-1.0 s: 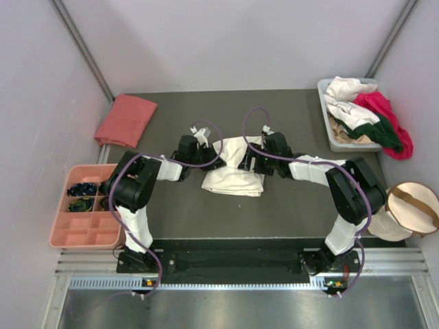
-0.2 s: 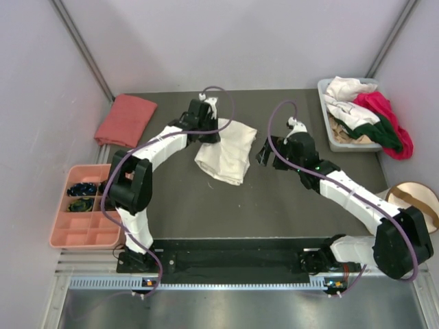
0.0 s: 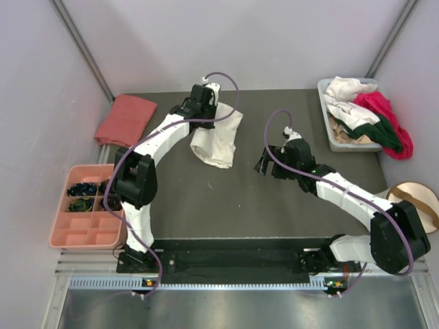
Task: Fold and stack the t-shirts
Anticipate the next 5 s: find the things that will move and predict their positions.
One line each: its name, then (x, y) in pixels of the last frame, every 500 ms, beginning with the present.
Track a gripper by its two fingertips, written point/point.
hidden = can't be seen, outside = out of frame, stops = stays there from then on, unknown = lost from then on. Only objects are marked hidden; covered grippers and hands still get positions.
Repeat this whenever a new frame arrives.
folded white t-shirt: (217, 135) (191, 134) (162, 127) (152, 121) (147, 114) (139, 108) (137, 106) (134, 107) (132, 110) (128, 114) (124, 117)
robot's left gripper: (209, 123)/(211, 124) (177, 123)/(179, 123) (146, 113)/(149, 114) (135, 108)/(137, 109) (131, 103)/(133, 104) (124, 96)/(126, 97) (124, 95)/(126, 96) (119, 93)/(120, 94) (120, 101)/(122, 102) (109, 109)/(110, 110) (93, 113)/(111, 117)
robot's right gripper: (255, 167)/(275, 170) (250, 173)/(269, 176) (243, 175)/(261, 179) (235, 169)/(251, 173) (232, 167)/(247, 171) (230, 166)/(244, 170) (229, 166)/(243, 170) (227, 165)/(241, 169) stops

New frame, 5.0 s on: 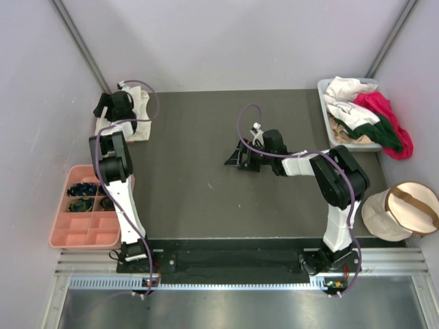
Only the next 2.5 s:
robot's left gripper: (94, 113)/(111, 117) (103, 109)/(122, 113) (164, 86)/(186, 89) (174, 147)/(199, 146) (164, 185)/(188, 180) unknown
robot's right gripper: (225, 165)/(239, 168) (226, 165)/(239, 169) (239, 169)/(257, 171) (260, 178)/(282, 175) (280, 194)/(303, 196) unknown

